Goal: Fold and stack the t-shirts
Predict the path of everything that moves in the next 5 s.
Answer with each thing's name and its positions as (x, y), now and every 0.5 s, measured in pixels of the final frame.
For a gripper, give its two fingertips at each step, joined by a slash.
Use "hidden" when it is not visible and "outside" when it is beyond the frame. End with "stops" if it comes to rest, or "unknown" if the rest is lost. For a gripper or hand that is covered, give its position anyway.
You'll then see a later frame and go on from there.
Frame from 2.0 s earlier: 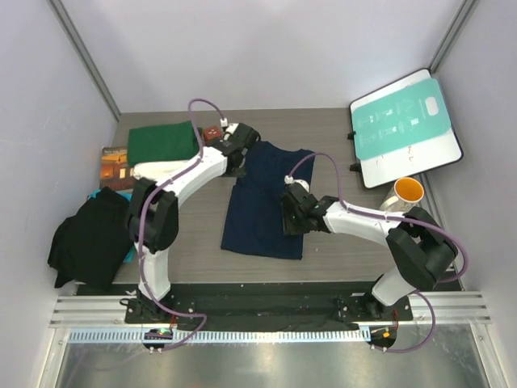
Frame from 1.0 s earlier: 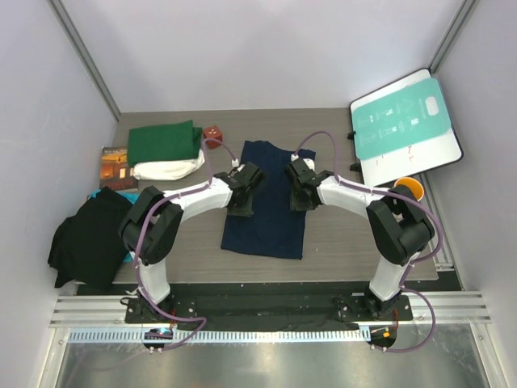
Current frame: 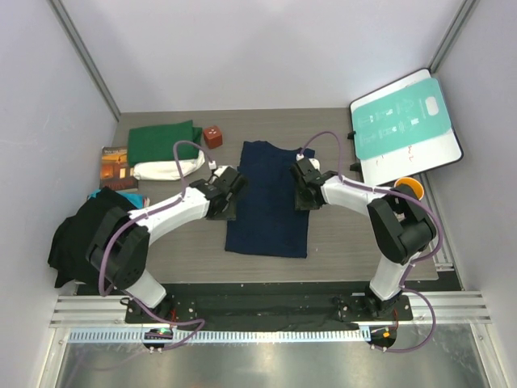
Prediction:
robot's left gripper: (217, 216)/(228, 216) (208, 234)/(223, 233) (211, 233)/(224, 229) (215, 232)/(226, 226) (229, 228)/(238, 223) (239, 231)/(248, 228) (233, 247)/(243, 244) (232, 248)/(242, 244) (235, 253)/(245, 250) (253, 248)/(256, 247) (247, 249)/(250, 248)
robot's right gripper: (301, 208)/(308, 208) (307, 193)/(316, 193) (304, 214)/(313, 214) (279, 213)/(287, 212) (275, 218)/(282, 218) (274, 218)/(282, 217) (274, 217)/(282, 216) (275, 217)/(283, 216) (274, 217)/(282, 216) (276, 217)/(285, 217) (299, 223)/(315, 222)

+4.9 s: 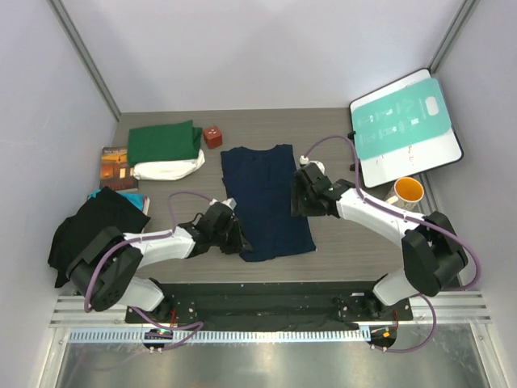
navy blue t-shirt: (267, 203) (263, 205) (263, 206) (263, 206) (266, 205) (268, 191) (268, 175) (270, 168) stops
robot's left gripper: (248, 249)/(251, 248) (242, 250)/(244, 249) (240, 250)/(242, 250) (240, 250)/(242, 250) (232, 249)/(234, 248) (229, 209)/(231, 209) (238, 175)/(240, 174) (243, 159)/(245, 158) (249, 158)/(258, 157) (250, 152)/(263, 149) (244, 148)/(257, 144)
robot's right gripper: (293, 212)/(308, 212) (305, 234)/(321, 235) (289, 233)/(303, 235) (291, 238)/(291, 238) (295, 244)/(295, 244) (289, 224)/(289, 224) (293, 194)/(293, 195) (294, 177)/(294, 177) (293, 177)/(300, 180) (298, 168)/(305, 175) (292, 165)/(301, 170)

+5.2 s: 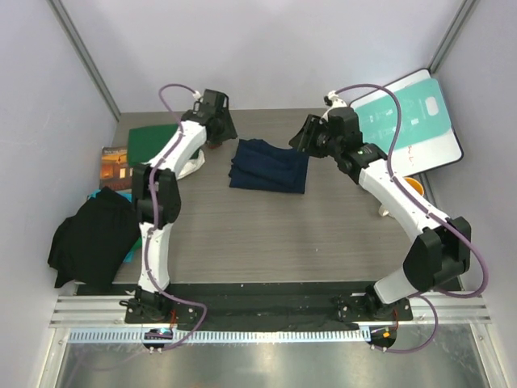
navy blue t-shirt: (269, 167) (269, 167) (269, 167) (269, 167) (270, 167) (272, 166) (273, 165) (272, 166) (271, 166) (269, 169) (265, 185)
robot's left gripper: (222, 142)/(235, 137) (236, 166)/(243, 165) (249, 183)/(254, 182) (251, 183)/(255, 182) (249, 185)/(253, 185) (248, 193)/(252, 192) (245, 202)/(249, 202) (255, 164)/(260, 164) (259, 176)/(263, 175) (257, 183)/(260, 182) (254, 199)/(260, 199)
robot's right gripper: (291, 143)/(301, 146) (270, 180)/(279, 180) (267, 176)/(276, 176) (269, 174)/(276, 174) (279, 169)/(279, 169) (285, 146)/(290, 146) (288, 129)/(296, 129) (280, 139)/(286, 138) (284, 154)/(288, 154) (289, 149)/(294, 149) (289, 155)/(295, 155)

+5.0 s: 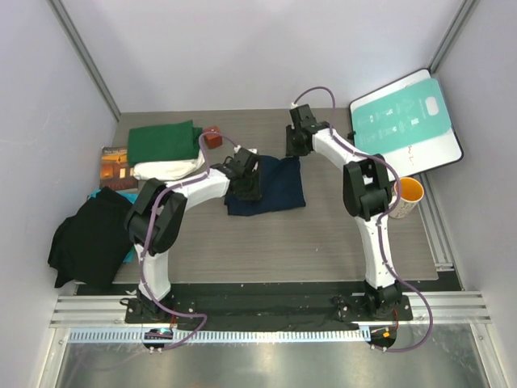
navy blue t-shirt: (265, 185) (263, 188) (263, 188) (263, 188) (263, 191) (255, 200) stops
robot's left gripper: (255, 198)/(261, 198) (255, 160)/(264, 159) (247, 173)/(255, 173) (228, 179)/(235, 179) (227, 183)/(233, 182) (209, 202)/(218, 199) (210, 196)/(223, 190) (208, 224)/(220, 217) (210, 222)/(221, 215) (202, 228)/(211, 219) (214, 221)/(221, 212)
robot's right gripper: (288, 154)/(294, 154) (289, 136)/(297, 137) (286, 178)/(293, 178) (286, 185)/(292, 185) (289, 188)/(295, 188) (301, 186)/(309, 186) (274, 188)/(281, 188) (265, 195)/(272, 194) stops

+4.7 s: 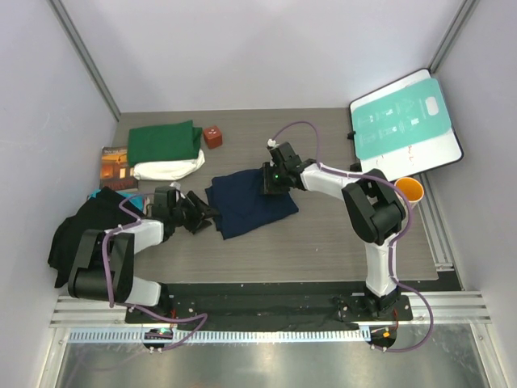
navy blue t-shirt: (251, 200) (251, 199) (252, 199) (253, 198) (235, 199) (209, 196) (170, 207) (138, 207) (116, 202) (106, 207) (101, 213)
robot's left gripper: (211, 222)/(218, 213) (217, 220)/(222, 211) (234, 211)/(239, 204) (238, 209)/(238, 208) (225, 212)/(227, 211) (192, 199)/(193, 198) (155, 202)/(157, 201) (129, 200)/(132, 199) (108, 194)/(110, 193) (82, 234)/(84, 232) (83, 243)/(85, 241)
robot's right gripper: (262, 194)/(268, 194) (261, 195)/(267, 195) (260, 195)/(266, 195) (260, 195)/(266, 195) (265, 210)/(271, 210) (281, 206)/(290, 206) (285, 210)/(293, 210) (286, 209)/(294, 209) (286, 212)/(294, 212) (284, 218)/(292, 219) (283, 220)/(290, 220)

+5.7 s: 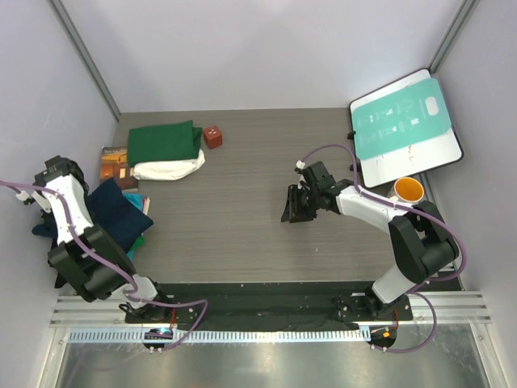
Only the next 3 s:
navy blue t-shirt: (95, 221) (95, 223) (95, 227) (94, 233) (93, 238) stops
robot's left gripper: (77, 245)/(78, 243) (67, 246)/(78, 234) (62, 230)/(71, 214) (97, 206)/(107, 196) (108, 209)/(119, 200) (158, 149)/(173, 142) (221, 208)/(237, 207)

